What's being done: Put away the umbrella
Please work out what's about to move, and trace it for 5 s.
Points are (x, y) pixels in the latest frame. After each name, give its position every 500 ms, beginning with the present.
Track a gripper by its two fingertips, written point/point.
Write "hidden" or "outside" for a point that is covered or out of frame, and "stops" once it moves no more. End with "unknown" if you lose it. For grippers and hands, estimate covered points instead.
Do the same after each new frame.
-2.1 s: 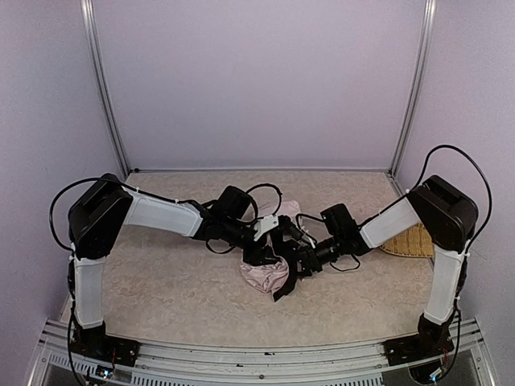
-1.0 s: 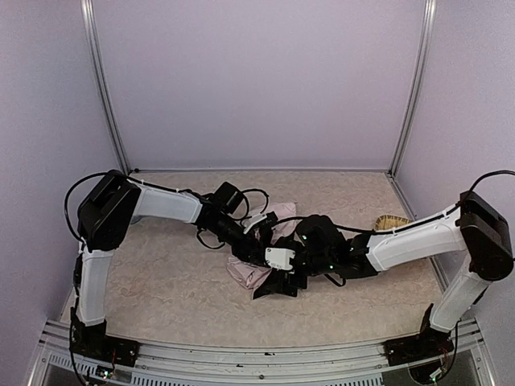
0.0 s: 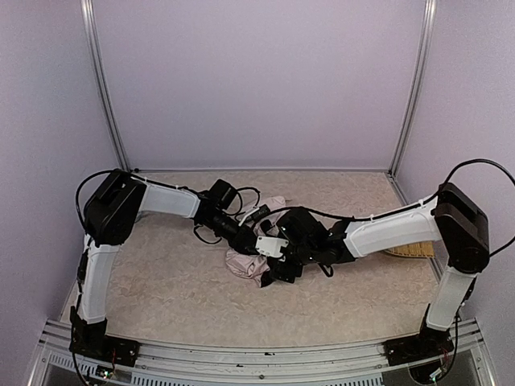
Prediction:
robot's left gripper: (261, 251)/(265, 256) (251, 239)/(259, 254) (240, 225)/(252, 245) (239, 226)/(252, 246) (235, 237)/(245, 263) (249, 248)/(250, 249) (247, 247)/(247, 248) (244, 247)/(245, 247) (241, 240)/(242, 241) (251, 254)/(251, 254) (260, 266)/(260, 267)
robot's right gripper: (271, 271)/(278, 242) (290, 248)/(300, 221) (263, 258)/(273, 240) (259, 261)/(263, 257) (261, 243)/(261, 243) (294, 233)/(294, 233) (301, 253)/(311, 241) (274, 272)/(286, 259) (284, 255)/(284, 255) (275, 256)/(275, 256) (264, 227)/(264, 227)

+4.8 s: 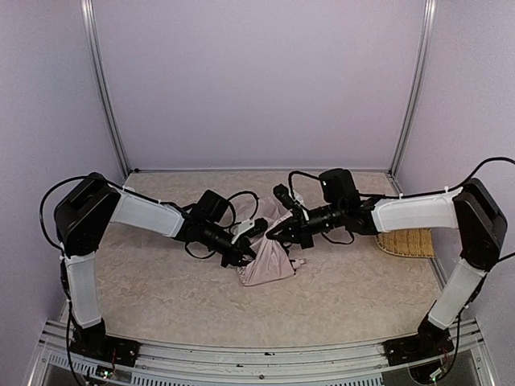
pink and black folding umbrella: (267, 244) (267, 245) (266, 244) (271, 244) (272, 240) (270, 237) (270, 231) (270, 231) (272, 229) (272, 249) (269, 260)
robot's left gripper: (261, 264)/(261, 265) (257, 263)/(257, 268) (246, 237)/(250, 250) (260, 247)/(266, 256) (264, 244)/(267, 253) (266, 245)/(266, 246) (265, 243)/(266, 243) (265, 244)/(265, 244) (264, 240)/(266, 242) (228, 212)/(235, 222) (250, 268)/(248, 297)
robot's right gripper: (268, 234)/(268, 234) (266, 239)/(266, 239) (268, 247)/(268, 247) (266, 235)/(266, 235) (259, 226)/(259, 226) (262, 224)/(264, 221) (283, 239)/(289, 223) (280, 265)/(280, 237) (278, 254)/(278, 247) (275, 271)/(274, 263) (270, 289)/(269, 284)

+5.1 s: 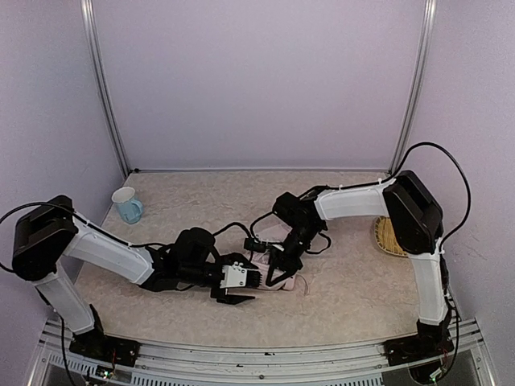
pink and black folding umbrella: (269, 261) (269, 261) (270, 260) (278, 253) (283, 252) (282, 252) (277, 252) (271, 272) (272, 275) (280, 269) (286, 266)
robot's left gripper: (255, 267)/(253, 296) (257, 263)/(253, 293) (253, 265)/(252, 281) (262, 267)/(262, 276) (268, 265)/(268, 271) (268, 266)/(268, 272) (248, 256)/(249, 271) (244, 255)/(245, 283) (256, 267)/(254, 295) (270, 270)/(270, 282) (276, 266)/(276, 275)
robot's right gripper: (270, 288)/(269, 283) (270, 287)/(270, 283) (271, 287)/(270, 282) (288, 277)/(291, 259) (293, 280)/(297, 248) (283, 268)/(283, 247) (277, 267)/(277, 258) (275, 286)/(274, 279) (273, 285)/(272, 280) (280, 284)/(281, 272) (303, 273)/(309, 248)

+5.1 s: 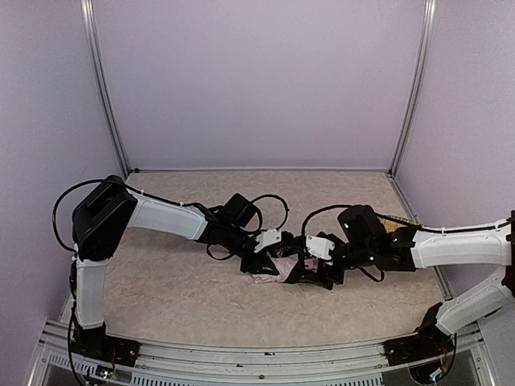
pink and black folding umbrella: (286, 266) (286, 266) (281, 266) (273, 268) (268, 271) (273, 270) (277, 268) (278, 267) (278, 267) (278, 266) (272, 266)
robot's left gripper: (276, 266)/(276, 275) (276, 267)/(276, 274) (253, 261)/(254, 277) (251, 258)/(251, 285) (258, 256)/(257, 285) (266, 262)/(264, 283) (271, 265)/(270, 282) (274, 267)/(272, 281) (272, 267)/(271, 279) (269, 265)/(267, 279) (249, 246)/(249, 265)
robot's right gripper: (301, 279)/(305, 250) (288, 282)/(287, 258) (282, 274)/(281, 263) (278, 277)/(277, 269) (274, 283)/(273, 277) (276, 280)/(275, 270) (300, 266)/(304, 246) (291, 291)/(292, 255) (288, 283)/(286, 249) (285, 271)/(284, 259) (279, 273)/(279, 259)

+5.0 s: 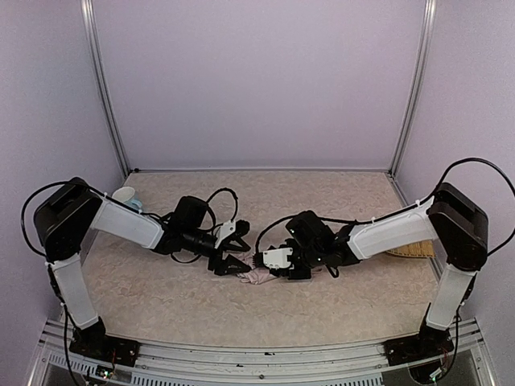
pink and black folding umbrella: (272, 266) (271, 262) (287, 240) (285, 204) (280, 179) (283, 178) (298, 175) (286, 200) (273, 245) (261, 272) (259, 276)
robot's left gripper: (249, 249)/(250, 269) (240, 246)/(242, 264) (239, 241)/(241, 255) (265, 233)/(266, 253) (273, 217)/(279, 239) (286, 229)/(286, 233) (269, 233)/(269, 233) (281, 209)/(281, 209) (281, 201)/(281, 202) (262, 235)/(262, 235) (239, 181)/(248, 194)
robot's right gripper: (280, 272)/(279, 260) (277, 267)/(277, 258) (293, 241)/(295, 232) (293, 207)/(296, 197) (287, 180)/(290, 170) (286, 180)/(289, 171) (305, 172)/(310, 163) (295, 207)/(295, 197) (280, 255)/(280, 246) (269, 285)/(269, 278) (268, 287)/(268, 280)

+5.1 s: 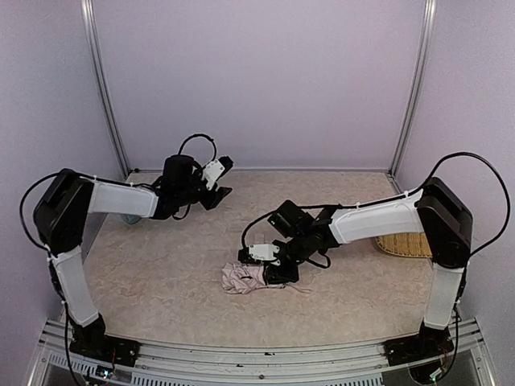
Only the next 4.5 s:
pink and black folding umbrella: (258, 276) (258, 276) (263, 276) (269, 277) (275, 278) (275, 279) (276, 278) (280, 270) (282, 258) (283, 257)
robot's left gripper: (221, 178)/(232, 190) (231, 256)/(236, 285) (252, 266)/(253, 285) (266, 274)/(266, 284) (271, 275)/(271, 285) (271, 276)/(271, 286) (271, 276)/(271, 288) (275, 269)/(275, 278) (276, 260)/(277, 267) (278, 259)/(279, 265)
robot's right gripper: (268, 286)/(267, 280) (267, 287)/(267, 281) (268, 285)/(267, 280) (285, 287)/(288, 270) (307, 227)/(320, 217) (281, 249)/(300, 242) (280, 256)/(282, 255) (277, 239)/(277, 239) (280, 230)/(280, 230) (284, 244)/(284, 244)

